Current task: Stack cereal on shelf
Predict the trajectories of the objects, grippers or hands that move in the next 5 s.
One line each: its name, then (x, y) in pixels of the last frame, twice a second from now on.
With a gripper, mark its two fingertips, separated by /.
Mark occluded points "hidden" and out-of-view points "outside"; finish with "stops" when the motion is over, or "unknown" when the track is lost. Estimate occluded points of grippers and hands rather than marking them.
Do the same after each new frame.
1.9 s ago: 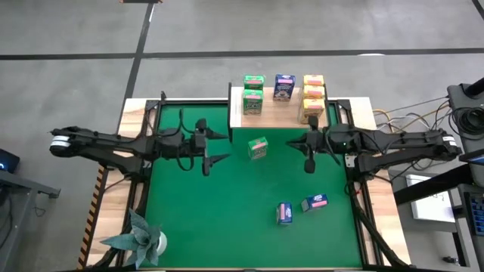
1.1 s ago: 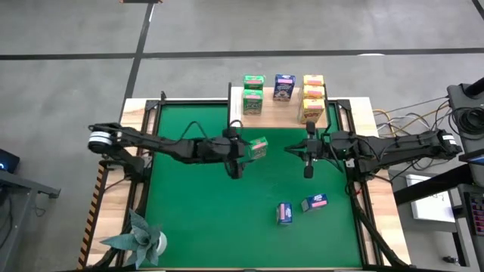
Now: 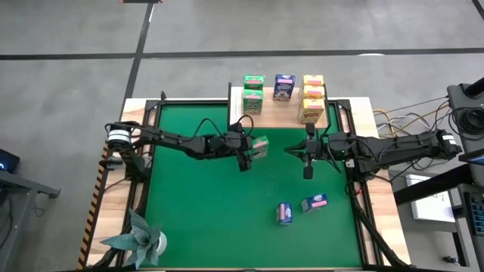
green cereal box: (259, 147) (259, 148) (259, 148) (259, 149) (261, 153) (250, 135) (250, 116) (253, 115) stops
robot's left gripper: (256, 140)/(260, 153) (256, 137)/(259, 150) (256, 138)/(259, 150) (256, 141)/(258, 149) (259, 145)/(260, 154) (246, 126)/(246, 135) (244, 107)/(246, 116) (247, 107)/(249, 116) (246, 105)/(249, 116) (244, 101)/(247, 114) (241, 110)/(243, 123)

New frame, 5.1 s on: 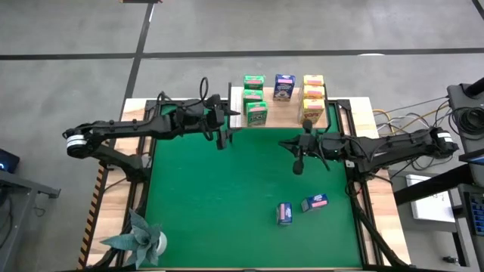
robot's left gripper: (241, 114)/(243, 127) (232, 118)/(234, 131) (226, 114)/(229, 127) stops
robot's right gripper: (278, 142)/(278, 142) (268, 134)/(268, 134) (268, 108)/(268, 108) (271, 106)/(271, 106) (267, 109)/(267, 109) (265, 111)/(265, 111) (265, 111)/(265, 111) (260, 120)/(260, 120) (259, 167)/(259, 167) (277, 198)/(278, 198) (284, 207)/(287, 206)

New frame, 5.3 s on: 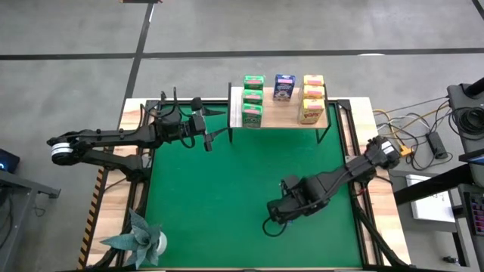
robot's left gripper: (226, 113)/(229, 126) (226, 113)/(229, 126) (226, 113)/(229, 126) (226, 113)/(229, 126) (226, 114)/(229, 127) (226, 114)/(229, 127) (226, 114)/(229, 127) (226, 114)/(229, 127) (226, 114)/(229, 127) (222, 116)/(224, 130) (203, 115)/(206, 129)
robot's right gripper: (285, 210)/(295, 207) (281, 215)/(294, 211) (279, 213)/(291, 209) (279, 213)/(291, 209) (281, 212)/(293, 208) (281, 212)/(294, 208) (281, 212)/(292, 208) (282, 212)/(293, 207) (283, 211)/(292, 208) (282, 211)/(290, 207) (268, 199)/(275, 193)

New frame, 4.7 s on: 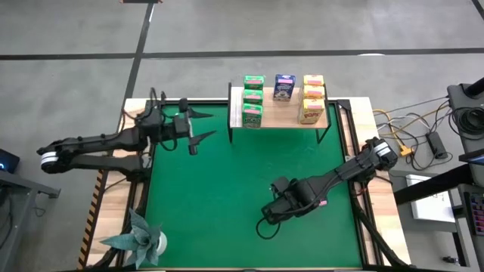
blue cereal box: hidden (257, 187) (254, 156) (269, 123) (279, 102) (280, 102) (279, 104) stops
robot's left gripper: (214, 116)/(216, 130) (199, 115)/(203, 129) (196, 110)/(200, 124) stops
robot's right gripper: (278, 208)/(286, 203) (260, 188)/(267, 181) (255, 157)/(260, 148) (272, 124)/(277, 115) (279, 103)/(283, 94) (280, 108)/(283, 99) (277, 111)/(280, 102) (278, 109)/(280, 100) (278, 108)/(281, 98) (277, 105)/(281, 93) (271, 96)/(272, 94)

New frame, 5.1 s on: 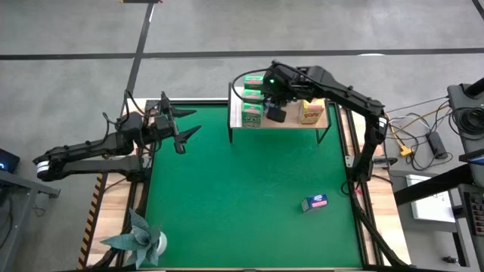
robot's right gripper: (272, 97)/(272, 96) (278, 97)/(278, 97) (280, 95)/(280, 95) (279, 103)/(279, 103) (285, 101)/(285, 100) (280, 107)/(280, 107) (283, 106)/(283, 106) (278, 106)/(278, 106) (278, 84)/(279, 84) (279, 74)/(280, 74) (279, 80)/(279, 79)

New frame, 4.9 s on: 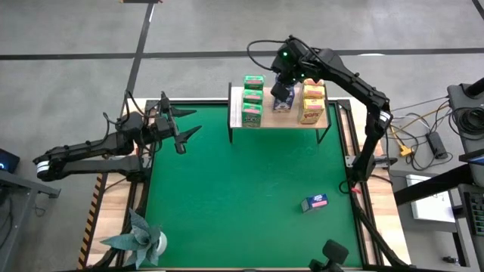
robot's right gripper: (279, 78)/(279, 78) (277, 79)/(277, 79) (279, 77)/(279, 76) (283, 74)/(283, 74) (282, 79)/(283, 78) (281, 79)/(281, 79) (283, 76)/(283, 76) (269, 104)/(269, 104) (287, 180)/(287, 179) (311, 198)/(311, 197) (310, 207)/(310, 193)

